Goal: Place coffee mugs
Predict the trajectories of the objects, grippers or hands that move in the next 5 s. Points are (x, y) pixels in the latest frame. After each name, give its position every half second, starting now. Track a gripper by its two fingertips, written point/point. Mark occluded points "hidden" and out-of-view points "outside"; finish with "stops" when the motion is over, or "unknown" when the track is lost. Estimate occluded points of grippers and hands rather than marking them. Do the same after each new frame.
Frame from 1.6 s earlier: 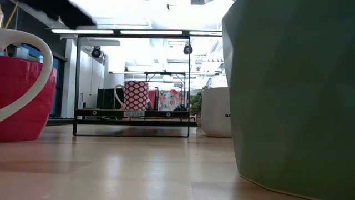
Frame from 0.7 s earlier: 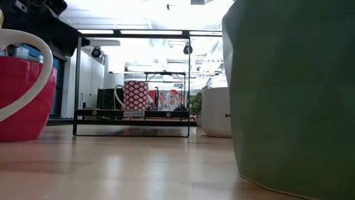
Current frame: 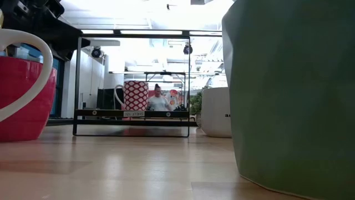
white mug with black lettering: (226, 112) (226, 112) (226, 112) (227, 112) (231, 108) (212, 76) (189, 66) (171, 77) (167, 91) (166, 92) (167, 96)
robot's left gripper: (90, 43)/(83, 36) (90, 44)/(83, 36) (90, 45)/(84, 37) (89, 47)/(83, 40) (89, 48)/(83, 41) stops
robot's right gripper: (232, 63)/(230, 66) (225, 91)/(223, 93) (223, 109)/(220, 110) (219, 123)/(216, 123) (220, 123)/(220, 123) (206, 82)/(206, 82) (183, 72)/(183, 72) (168, 84)/(168, 84) (167, 97)/(167, 97) (167, 97)/(167, 97) (169, 100)/(169, 100)

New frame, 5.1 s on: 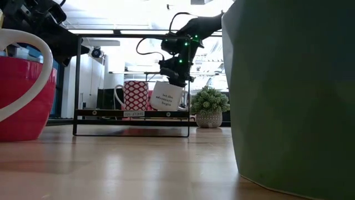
robot's right gripper: (170, 100)/(170, 100) (169, 104)/(169, 104) (168, 102)/(169, 102) (168, 101)/(170, 101) (166, 81)/(168, 82) (142, 67)/(143, 68) (129, 79)/(130, 80) (129, 87)/(130, 88) (132, 88)/(133, 89) (135, 89)/(137, 89) (139, 92)/(140, 93)

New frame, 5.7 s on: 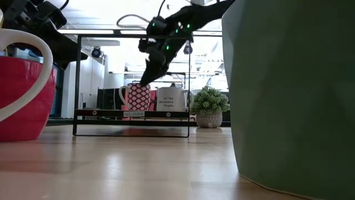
robot's left gripper: (87, 57)/(81, 51) (86, 60)/(80, 53) (86, 60)/(81, 53) (86, 60)/(81, 53) (86, 60)/(81, 53) (86, 60)/(81, 53) (86, 60)/(81, 53) (87, 58)/(81, 51) (89, 51)/(84, 43) (91, 45)/(86, 36) (92, 41)/(87, 32)
robot's right gripper: (141, 89)/(142, 90) (174, 92)/(174, 93) (181, 94)/(182, 94) (175, 93)/(175, 93) (175, 93)/(176, 93) (173, 93)/(174, 92) (175, 84)/(175, 85) (204, 28)/(203, 31) (248, 33)/(246, 38) (276, 62)/(272, 68) (293, 87)/(287, 91)

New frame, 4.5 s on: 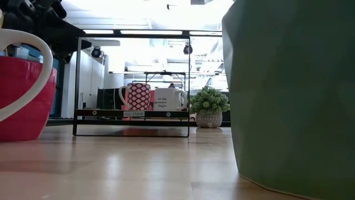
blue mug: hidden hidden hidden hidden (239, 52) (217, 55) (188, 64) (177, 81) (172, 92) (172, 94) (170, 95)
robot's right gripper: (276, 62)/(272, 68) (293, 87)/(287, 91) (289, 106)/(284, 109) (272, 111)/(271, 111) (247, 66)/(247, 66) (210, 53)/(210, 53) (181, 64)/(181, 64) (173, 84)/(173, 84) (168, 93)/(168, 93) (169, 96)/(169, 96) (166, 92)/(167, 93)

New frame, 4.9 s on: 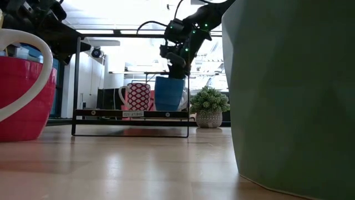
robot's left gripper: (90, 47)/(85, 40) (90, 49)/(84, 41) (90, 49)/(84, 41) (89, 50)/(84, 42) (89, 50)/(84, 42) (90, 49)/(84, 41) (90, 47)/(84, 39) (91, 42)/(86, 33) (92, 39)/(86, 31) (74, 11)/(63, 1) (74, 23)/(65, 11)
robot's right gripper: (166, 93)/(166, 93) (168, 92)/(169, 92) (168, 85)/(169, 86) (169, 85)/(169, 85) (173, 72)/(174, 72) (216, 39)/(215, 41) (254, 20)/(251, 24) (295, 44)/(290, 48) (303, 39)/(295, 43) (287, 44)/(281, 48) (278, 50)/(273, 53)

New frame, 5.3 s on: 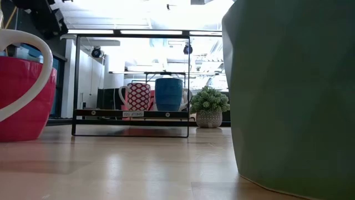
red mug with white stripe: (11, 98) (11, 98) (11, 98) (11, 98) (11, 98) (11, 98) (15, 97) (15, 87) (28, 71) (55, 56) (109, 60)
robot's left gripper: (58, 32)/(50, 18) (43, 46)/(35, 33) (36, 69)/(32, 62) (36, 82)/(34, 79) (38, 91)/(38, 90) (36, 93)/(37, 91) (34, 93)/(34, 93) (23, 91)/(23, 91) (32, 51)/(32, 51) (63, 50)/(63, 50) (110, 53)/(110, 53)
robot's right gripper: (278, 55)/(274, 58) (278, 57)/(274, 60) (280, 59)/(275, 62) (282, 58)/(277, 61) (283, 58)/(278, 62) (284, 63)/(279, 66) (284, 63)/(279, 66) (284, 64)/(279, 67) (285, 66)/(280, 69) (285, 67)/(280, 70) (286, 69)/(280, 71)

